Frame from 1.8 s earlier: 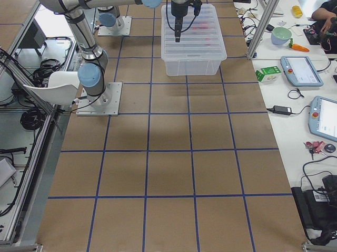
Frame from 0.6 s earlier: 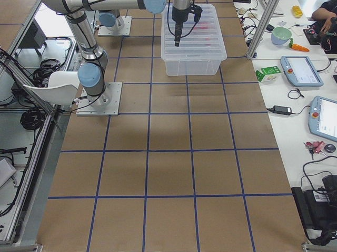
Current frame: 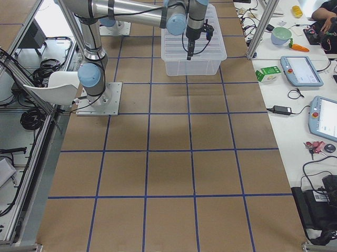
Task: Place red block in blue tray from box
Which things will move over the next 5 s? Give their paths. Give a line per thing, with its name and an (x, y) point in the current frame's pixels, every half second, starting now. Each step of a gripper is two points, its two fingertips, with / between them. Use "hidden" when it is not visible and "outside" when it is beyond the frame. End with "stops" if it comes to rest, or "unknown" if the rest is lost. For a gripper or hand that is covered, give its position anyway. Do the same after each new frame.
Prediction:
clear plastic box lid: (193, 31) (193, 31) (193, 31) (193, 31) (193, 32) (194, 35) (195, 38) (195, 41) (196, 45) (196, 48) (196, 49)
robot's right gripper: (189, 49)/(188, 59) (191, 55)/(191, 65) (193, 57)/(193, 67) (193, 58)/(193, 68) (193, 60)/(193, 70) (194, 65)/(195, 75) (196, 67)/(196, 78) (197, 71)/(198, 82) (197, 75)/(198, 87) (197, 78)/(199, 89) (197, 81)/(199, 93)

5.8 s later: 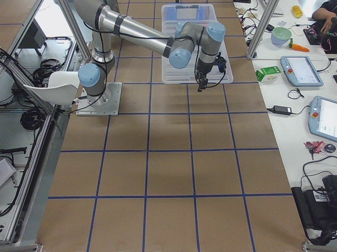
robot's left gripper: outside/(177, 5) (177, 6)/(176, 13) (177, 14)/(176, 20) (178, 18)/(176, 24) (178, 21)/(177, 27) (178, 23)/(177, 30) (177, 26)/(175, 32) (177, 28)/(176, 34) (177, 31)/(177, 33) (178, 25)/(177, 27) (179, 9)/(179, 12)
robot's right gripper: (197, 78)/(199, 89) (192, 61)/(193, 72) (191, 54)/(190, 66) (191, 54)/(190, 65) (189, 49)/(188, 60) stops

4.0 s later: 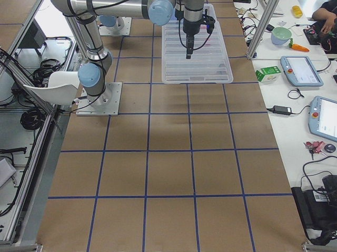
robot's left gripper: (177, 31)/(177, 33) (178, 25)/(177, 27) (179, 9)/(179, 11) outside outside (183, 2)/(182, 4) (183, 9)/(183, 11) (184, 10)/(183, 13) (185, 1)/(183, 6) outside outside
robot's right gripper: (188, 47)/(188, 58) (188, 48)/(188, 59) (188, 48)/(188, 59) (188, 48)/(188, 59) (188, 48)/(188, 59) (188, 48)/(188, 59) (188, 48)/(188, 59) (188, 49)/(188, 59) (189, 53)/(189, 64) (194, 71)/(193, 83) (197, 82)/(197, 95)

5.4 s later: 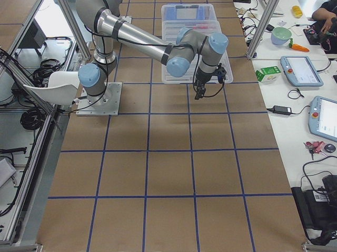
clear plastic box lid: (196, 51) (196, 50) (196, 48) (196, 46) (195, 41) (195, 36) (194, 32) stops
robot's right gripper: (196, 86)/(196, 99) (194, 87)/(195, 100) (194, 84)/(195, 97) (195, 79)/(197, 91) (195, 71)/(198, 83) (195, 65)/(197, 76) (194, 62)/(196, 73) (194, 61)/(196, 71) (197, 55)/(199, 66) (191, 38)/(191, 48) (184, 32)/(184, 42)

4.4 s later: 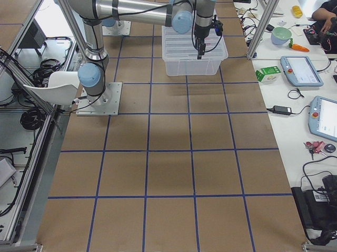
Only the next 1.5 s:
robot's right gripper: (192, 39)/(193, 50) (184, 32)/(184, 42) stops

